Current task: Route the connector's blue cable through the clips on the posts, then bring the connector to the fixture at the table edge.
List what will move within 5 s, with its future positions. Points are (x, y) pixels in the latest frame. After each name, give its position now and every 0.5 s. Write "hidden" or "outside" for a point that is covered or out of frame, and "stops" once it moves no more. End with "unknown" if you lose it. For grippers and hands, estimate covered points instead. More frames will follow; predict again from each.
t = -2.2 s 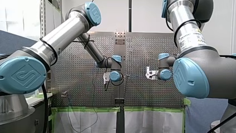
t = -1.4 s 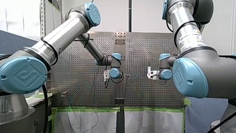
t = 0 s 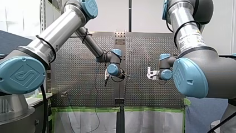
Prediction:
robot's left gripper: (123, 75) (125, 78) (127, 77) (127, 77) (126, 76) (122, 70) (118, 63) (115, 60) (113, 56) (109, 58) (104, 67)

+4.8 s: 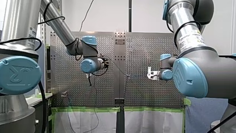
thin blue cable: (96, 88) (96, 88) (96, 88) (96, 87) (95, 84) (97, 80) (99, 77) (99, 76) stops
robot's left gripper: (106, 63) (101, 72) (100, 73) (99, 71) (99, 71) (99, 72) (98, 72) (97, 72) (97, 73) stops
robot's right gripper: (156, 76) (156, 76) (156, 76) (159, 72) (162, 66) (166, 57) (173, 56) (177, 53) (178, 54) (178, 55) (175, 55)

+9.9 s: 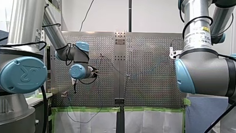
robot's right gripper: (175, 56) (174, 55) (174, 55) (174, 56) (175, 56) (175, 56) (175, 56) (177, 56) (178, 56) (181, 56) (185, 58)

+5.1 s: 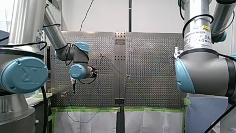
robot's left gripper: (95, 73) (95, 73) (95, 73) (95, 72) (95, 71) (94, 71) (94, 71) (92, 72) (89, 74) stops
robot's right gripper: (186, 57) (181, 51) (174, 49) (167, 57) (158, 64) (149, 68) (141, 70) (136, 74) (129, 77) (131, 75) (127, 76)

